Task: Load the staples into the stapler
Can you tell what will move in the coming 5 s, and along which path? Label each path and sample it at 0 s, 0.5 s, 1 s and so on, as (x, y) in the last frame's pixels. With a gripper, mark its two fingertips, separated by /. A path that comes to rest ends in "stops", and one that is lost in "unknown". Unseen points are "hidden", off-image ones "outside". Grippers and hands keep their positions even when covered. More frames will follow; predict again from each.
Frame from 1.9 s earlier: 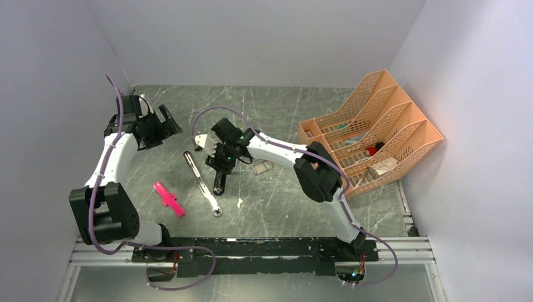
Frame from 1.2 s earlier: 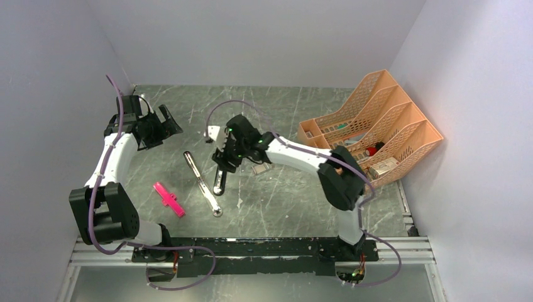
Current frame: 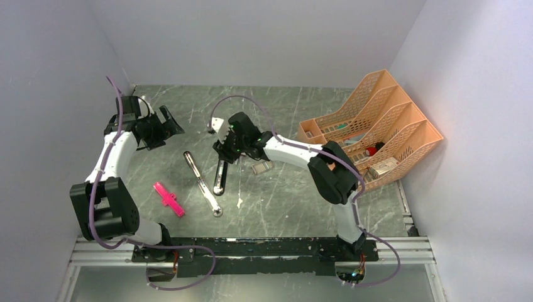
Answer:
robot's right gripper: (219, 158)/(223, 151) (220, 163)/(224, 154) (220, 165)/(224, 154) (219, 167)/(223, 155) (218, 175)/(220, 164) (224, 154)/(229, 143) (233, 161)/(236, 149) (235, 153)/(230, 143) (235, 170)/(228, 162) (230, 173)/(223, 164) (228, 171)/(221, 163)

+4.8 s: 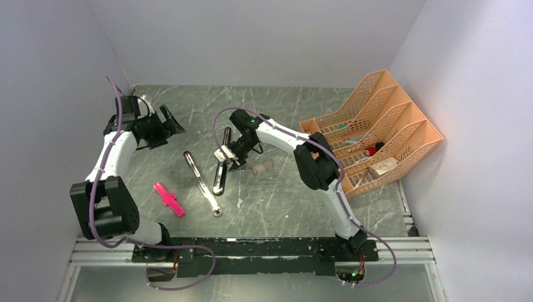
robot's right gripper: (228, 171)/(221, 163) (227, 174)/(220, 166) (227, 175)/(220, 168) (225, 184)/(218, 178) (224, 187)/(217, 181) (229, 170)/(226, 161) (231, 148)/(237, 140) (228, 156)/(238, 154) (231, 158)/(242, 157) (233, 160)/(239, 159) (234, 163)/(241, 161)

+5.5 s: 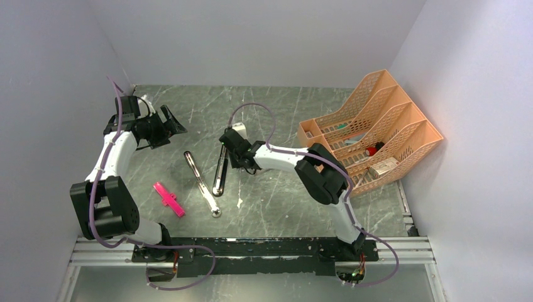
silver staple strip: hidden hidden hidden (252, 148) (249, 149) (244, 154) (241, 159) (237, 163) stops
robot's left gripper: (170, 141)/(186, 130) (170, 141)/(186, 130) (166, 135)/(184, 126) (199, 134)/(206, 142) (204, 135)/(209, 153) (211, 136)/(219, 157) (229, 150)/(231, 172) (236, 155)/(236, 171) (239, 159)/(238, 172) stops
robot's right gripper: (235, 163)/(241, 162) (237, 164)/(240, 163) (247, 156)/(247, 156) (253, 155)/(253, 155) (248, 159)/(248, 158) (247, 154)/(247, 154) (243, 160)/(243, 160) (239, 164)/(239, 164) stops

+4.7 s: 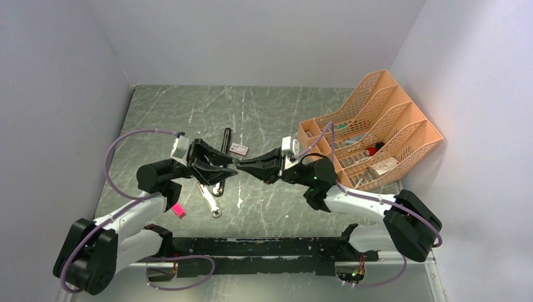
silver staple strip: (236, 162) (235, 163) (237, 160) (240, 153) hidden hidden hidden hidden (247, 202) stops
robot's left gripper: (238, 161)/(237, 172) (238, 162)/(237, 169) (238, 163)/(237, 167) (251, 139)/(251, 143) (266, 185)/(265, 188) (253, 200)/(251, 202) (253, 200)/(247, 206) (257, 182)/(248, 195) (235, 138)/(248, 158) (172, 139)/(191, 133) (164, 143)/(184, 137)
robot's right gripper: (238, 163)/(238, 162) (238, 165)/(238, 164) (240, 168)/(242, 158) (284, 148)/(295, 137) (311, 142)/(323, 135) (311, 142)/(324, 137) (308, 142)/(321, 137) (313, 141)/(326, 136) (281, 137)/(298, 123) (244, 167)/(243, 149) (254, 206)/(245, 191)

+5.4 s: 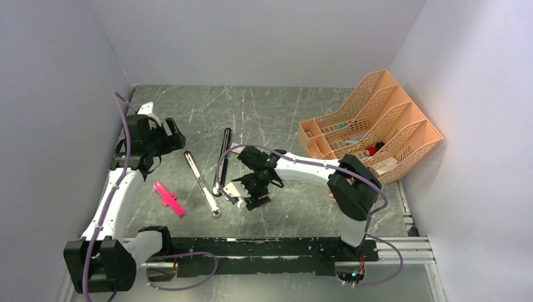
robot's left gripper: (164, 144)/(184, 138) (164, 144)/(184, 138) (164, 144)/(184, 138) (165, 145)/(185, 139) (165, 145)/(185, 139) (167, 146)/(186, 140) (169, 150)/(187, 141) (157, 158)/(176, 147) stops
robot's right gripper: (254, 207)/(245, 193) (253, 209)/(244, 197) (252, 209)/(244, 199) (250, 209)/(244, 200) (249, 208)/(245, 201) (240, 199)/(237, 192) (223, 163)/(225, 156) (217, 163)/(221, 158) (219, 164)/(222, 159) (216, 169)/(218, 163) (217, 172)/(219, 166)

